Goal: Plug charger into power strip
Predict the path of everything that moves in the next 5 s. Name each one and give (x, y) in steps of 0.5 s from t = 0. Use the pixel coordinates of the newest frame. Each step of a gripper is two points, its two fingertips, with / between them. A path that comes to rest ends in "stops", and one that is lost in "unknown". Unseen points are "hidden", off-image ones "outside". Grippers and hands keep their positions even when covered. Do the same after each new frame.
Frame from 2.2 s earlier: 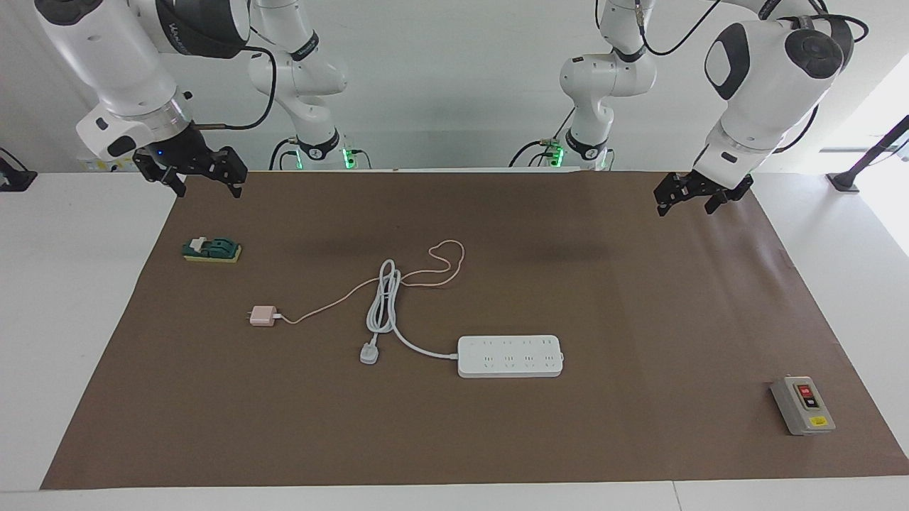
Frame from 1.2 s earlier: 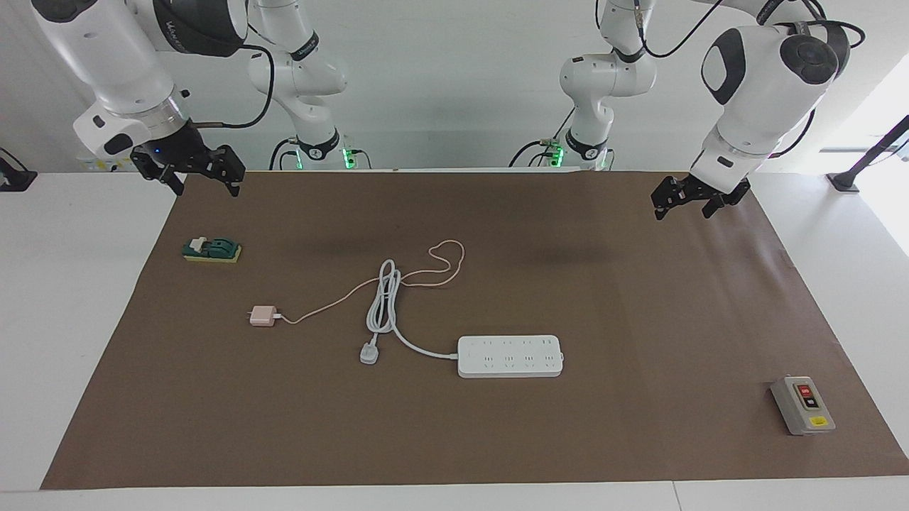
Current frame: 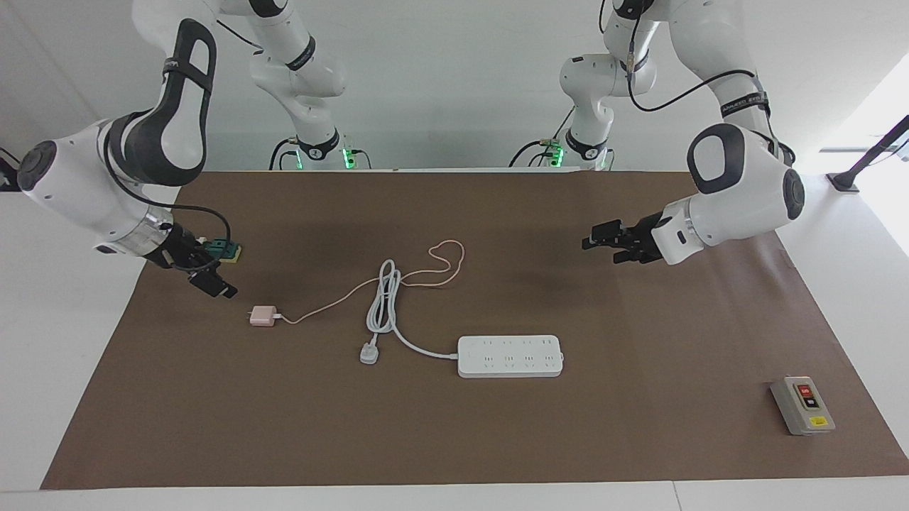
pink charger with cable: (263, 315) (263, 315) (263, 315) (263, 315) (263, 315) (263, 315) (265, 316) (274, 316) (322, 310) (386, 305) (443, 304)
robot's left gripper: (587, 245)/(616, 258) (566, 254)/(572, 272) (541, 275)/(535, 293) (535, 288)/(526, 307) (528, 301)/(522, 319) (505, 299)/(500, 317) (496, 301)/(493, 318) stops
robot's right gripper: (217, 268)/(233, 293) (253, 293)/(254, 326) (262, 301)/(261, 335) (262, 293)/(261, 327) (259, 300)/(256, 334) (262, 304)/(260, 335) (265, 310)/(264, 327) (273, 312)/(273, 330) (323, 305)/(324, 324) (387, 299)/(390, 319) (444, 298)/(447, 318)

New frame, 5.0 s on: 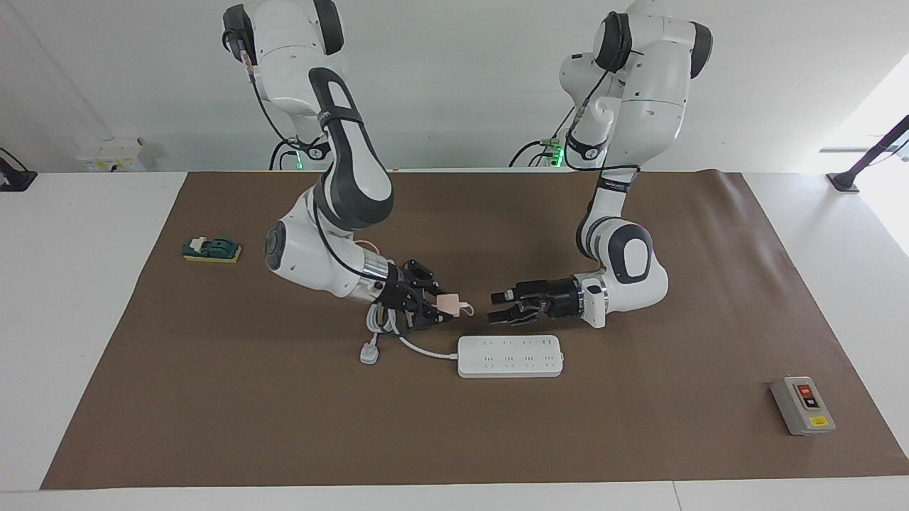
pink charger with cable: (447, 304) (477, 312) (491, 311) (491, 312) (490, 314) (490, 314) (502, 313) (531, 306) (582, 283) (649, 258) (705, 250)
robot's left gripper: (496, 301)/(492, 319) (496, 302)/(493, 319) (496, 302)/(493, 319) (496, 302)/(493, 319) (490, 308)/(489, 317) (489, 310)/(489, 316) (495, 311)/(495, 318) (532, 305)/(534, 310) (570, 281)/(577, 283) (640, 255)/(651, 256) (707, 241)/(721, 244)
robot's right gripper: (447, 297)/(449, 318) (476, 305)/(477, 326) (490, 303)/(493, 323) (489, 304)/(491, 324) (488, 305)/(490, 325) (488, 305)/(490, 325) (483, 294)/(487, 332) (478, 295)/(482, 334) (423, 303)/(425, 345) (387, 294)/(391, 334) (336, 284)/(350, 319)

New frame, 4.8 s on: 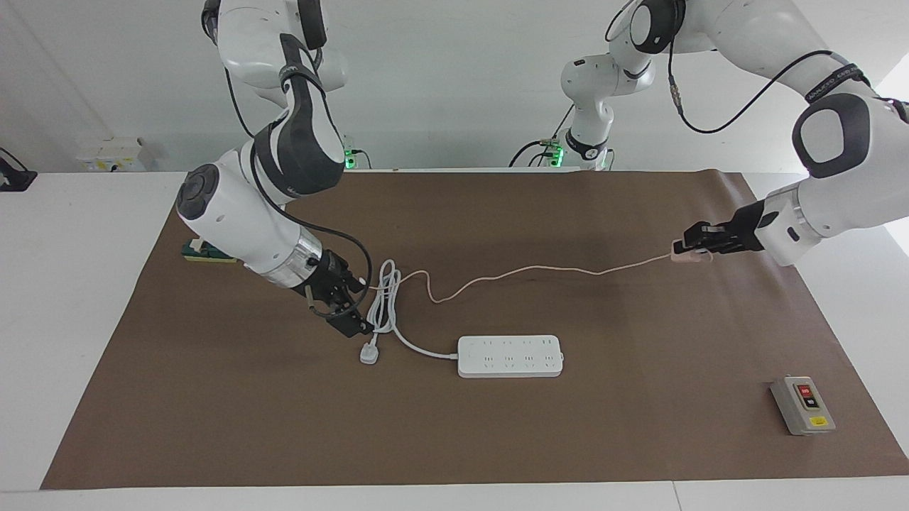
pink charger with cable: (686, 251) (724, 248) (713, 246) (699, 246) (637, 282) (586, 316) (568, 335) (565, 336) (622, 326) (663, 293) (616, 312)
robot's left gripper: (678, 248)/(691, 250) (716, 244)/(730, 246) (703, 243)/(717, 242) (693, 245)/(704, 239) (639, 290)/(642, 276) (593, 327)/(588, 312) (575, 343)/(568, 329) (568, 343)/(562, 329) (623, 338)/(621, 323) (670, 291)/(677, 278) (617, 319)/(621, 305)
robot's right gripper: (359, 291)/(369, 329) (316, 280)/(337, 310) (278, 281)/(311, 302) (234, 274)/(279, 285) (194, 260)/(246, 265) (181, 215)/(237, 216) (172, 193)/(229, 192) (163, 190)/(221, 189) stops

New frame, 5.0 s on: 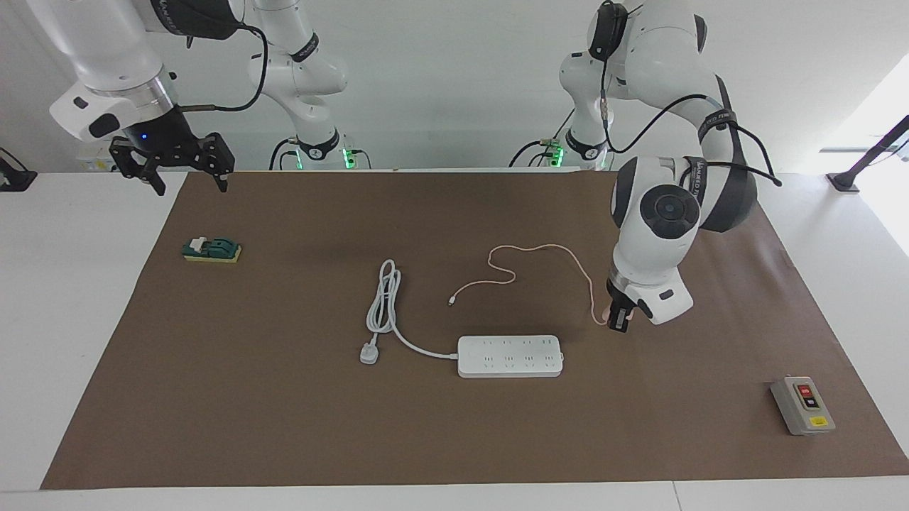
pink charger with cable: (612, 314) (584, 331) (561, 337) (556, 338) stops
robot's left gripper: (615, 322)/(618, 307) (587, 346)/(584, 331) (565, 346)/(562, 332) (560, 347)/(557, 333) stops

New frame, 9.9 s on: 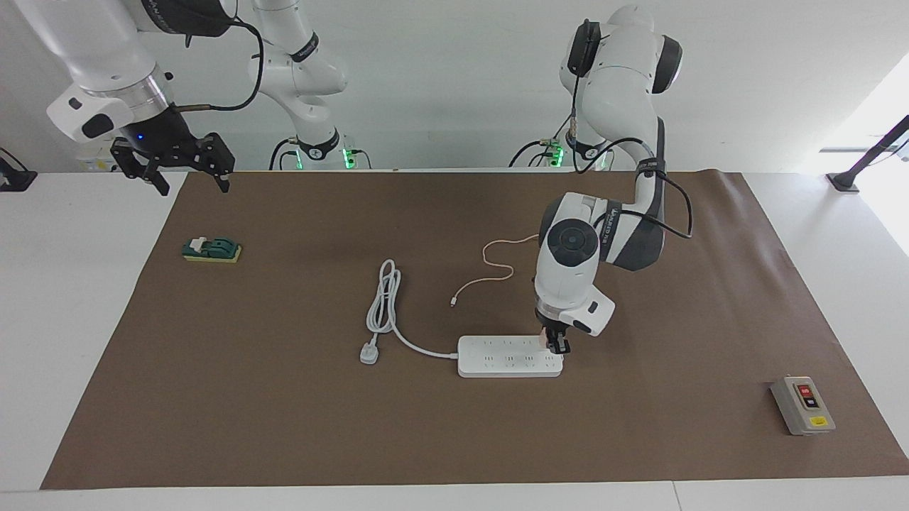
robot's left gripper: (553, 345)/(549, 331) (557, 347)/(553, 334) (555, 344)/(551, 330) (552, 343)/(549, 329) (552, 345)/(548, 331) (551, 345)/(548, 331) (550, 346)/(547, 332) (554, 348)/(546, 314) (598, 318)/(600, 277) (679, 293)/(711, 266) (698, 253)/(742, 243)

